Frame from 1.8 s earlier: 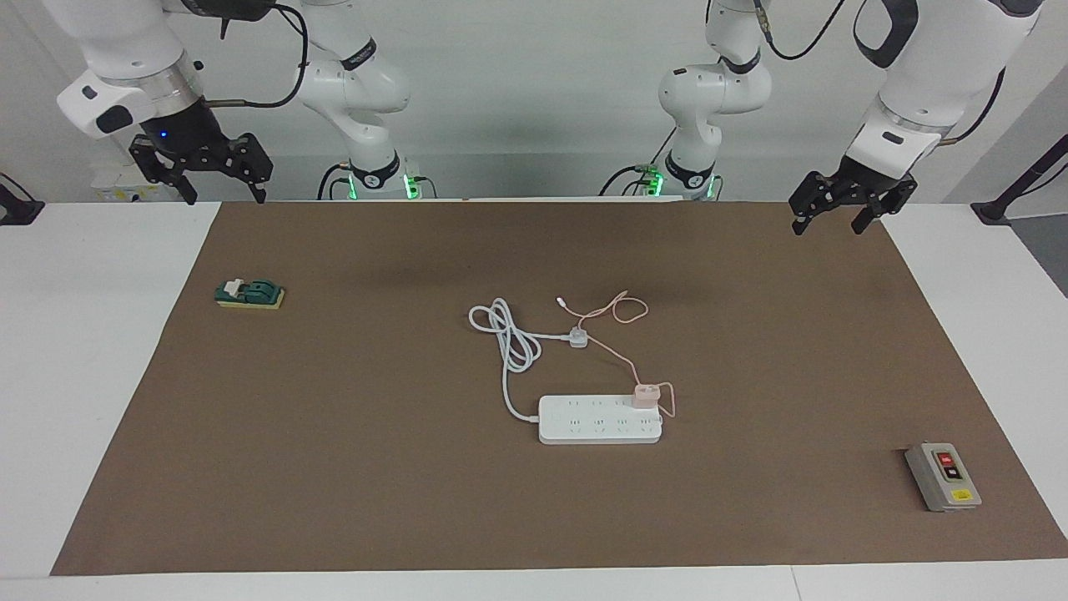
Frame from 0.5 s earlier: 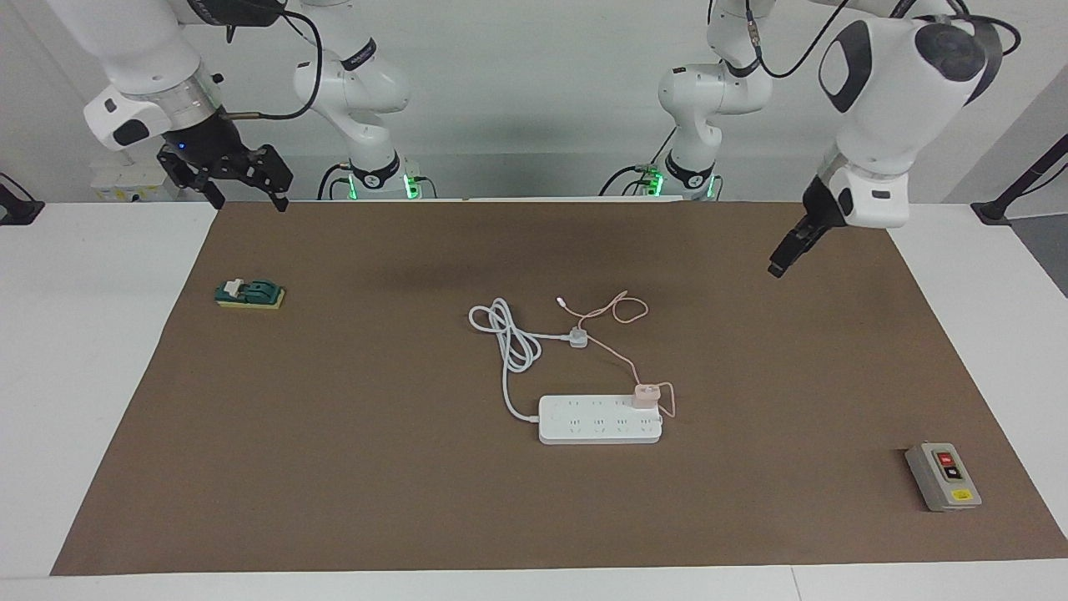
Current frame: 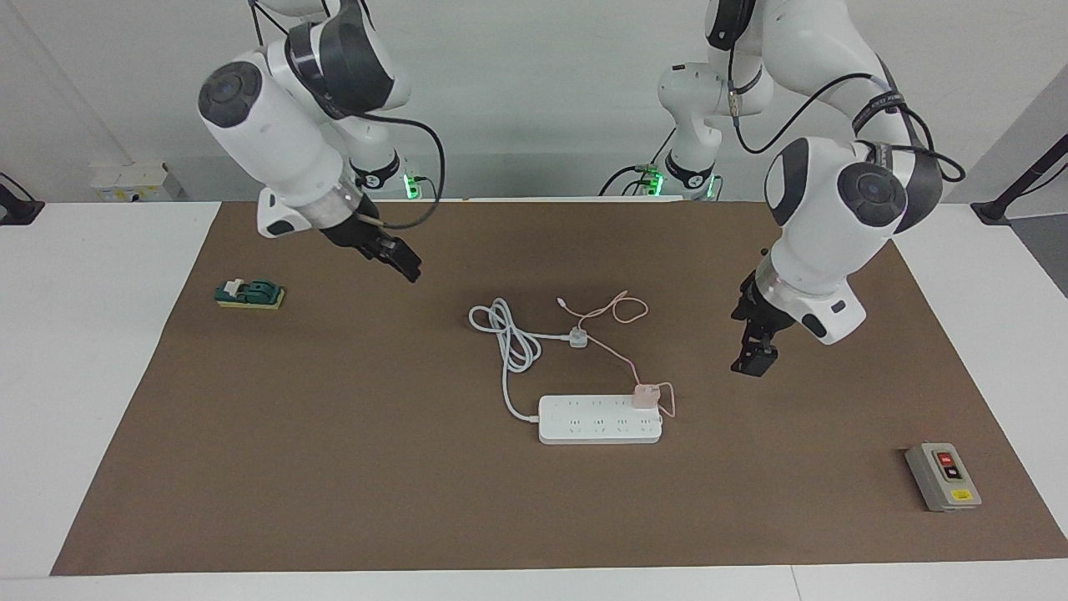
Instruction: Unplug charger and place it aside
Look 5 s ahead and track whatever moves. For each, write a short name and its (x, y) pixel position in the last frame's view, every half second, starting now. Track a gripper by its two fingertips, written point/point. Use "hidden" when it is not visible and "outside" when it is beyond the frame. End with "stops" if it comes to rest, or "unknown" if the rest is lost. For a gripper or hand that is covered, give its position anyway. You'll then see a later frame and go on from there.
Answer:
robot's left gripper: (740, 367)/(739, 320) (686, 422)/(678, 373) (675, 427)/(668, 380) (656, 421)/(649, 376) (656, 417)/(649, 373) (651, 406)/(649, 392) stops
robot's right gripper: (376, 257)/(414, 277) (501, 314)/(524, 350) (554, 375)/(566, 417) (561, 402)/(572, 446) (562, 406)/(573, 450) (556, 396)/(567, 441) (563, 391)/(575, 436) (564, 400)/(576, 445) (565, 395)/(578, 439) (556, 391)/(570, 436) (556, 391)/(570, 435)

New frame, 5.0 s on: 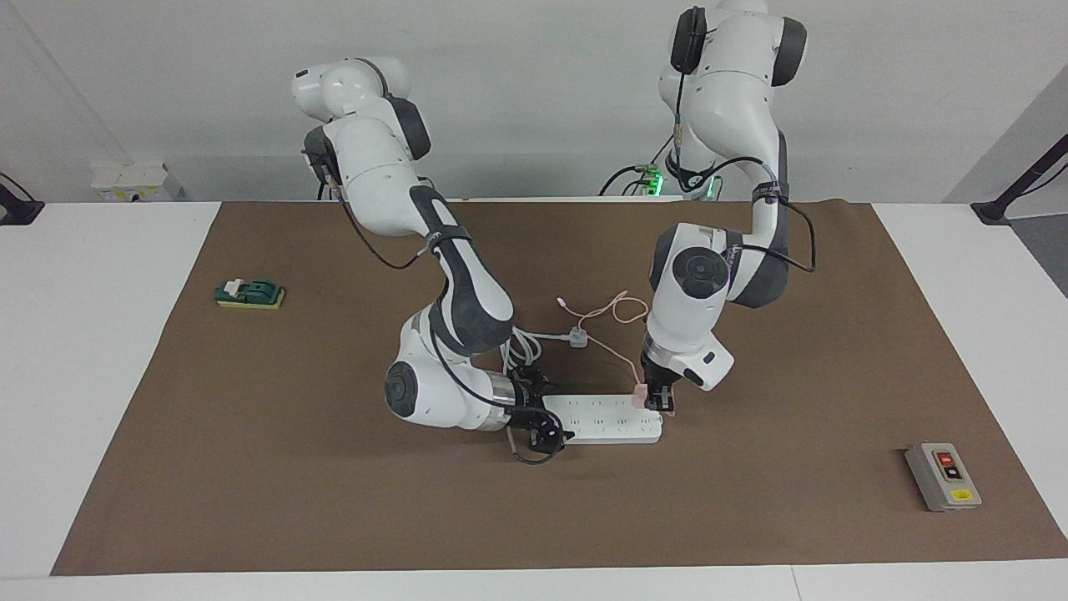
pink charger: (646, 396) (646, 396) (646, 396) (646, 396) (646, 396) (646, 396) (646, 396) (656, 394) (729, 366) (813, 327) (835, 308)
robot's left gripper: (652, 406)/(649, 392) (652, 406)/(649, 392) (652, 406)/(649, 392) (652, 406)/(649, 392) (652, 406)/(649, 392) (651, 406)/(649, 392) (651, 406)/(649, 392) (653, 406)/(650, 391) (753, 371)/(749, 356) (828, 336)/(828, 321) (839, 320)/(843, 309)
robot's right gripper: (556, 390)/(570, 434) (555, 395)/(569, 439) (556, 396)/(572, 439) (556, 397)/(571, 441) (556, 398)/(570, 442) (557, 401)/(569, 444) (557, 401)/(569, 444) (557, 401)/(569, 444) (557, 401)/(569, 444) (553, 399)/(565, 442) (494, 366)/(508, 412)

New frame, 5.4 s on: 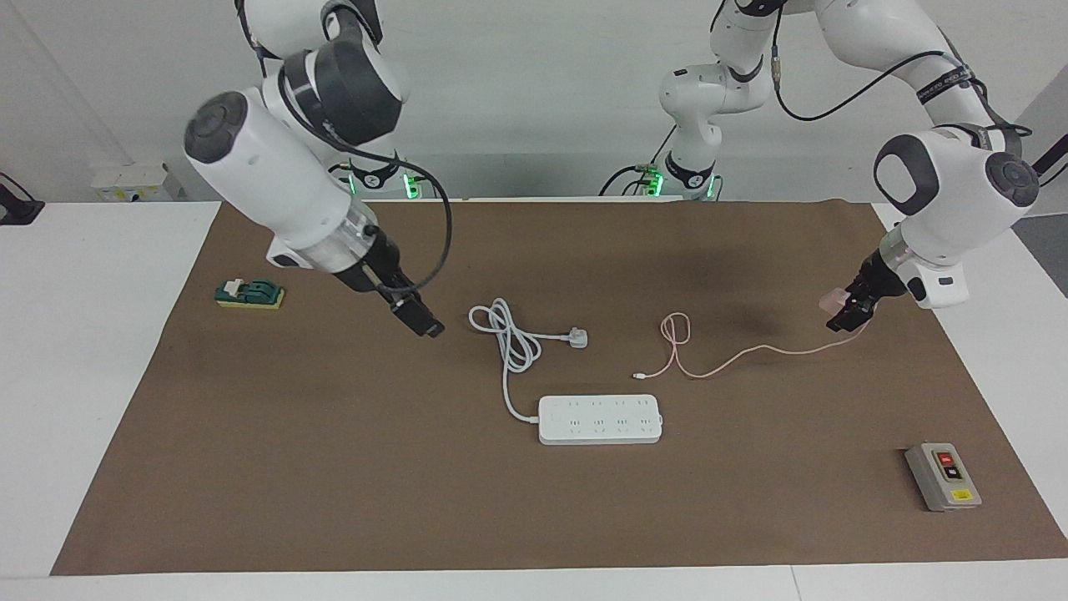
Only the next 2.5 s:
pink charger: (834, 302) (828, 344) stops
robot's left gripper: (834, 326)/(847, 298) (839, 324)/(858, 293) (854, 288)/(884, 263) (851, 226)/(893, 210) (843, 206)/(893, 200) (812, 218)/(865, 215)
robot's right gripper: (412, 294)/(437, 332) (287, 251)/(333, 270) (221, 213)/(285, 216) (226, 204)/(290, 202) stops

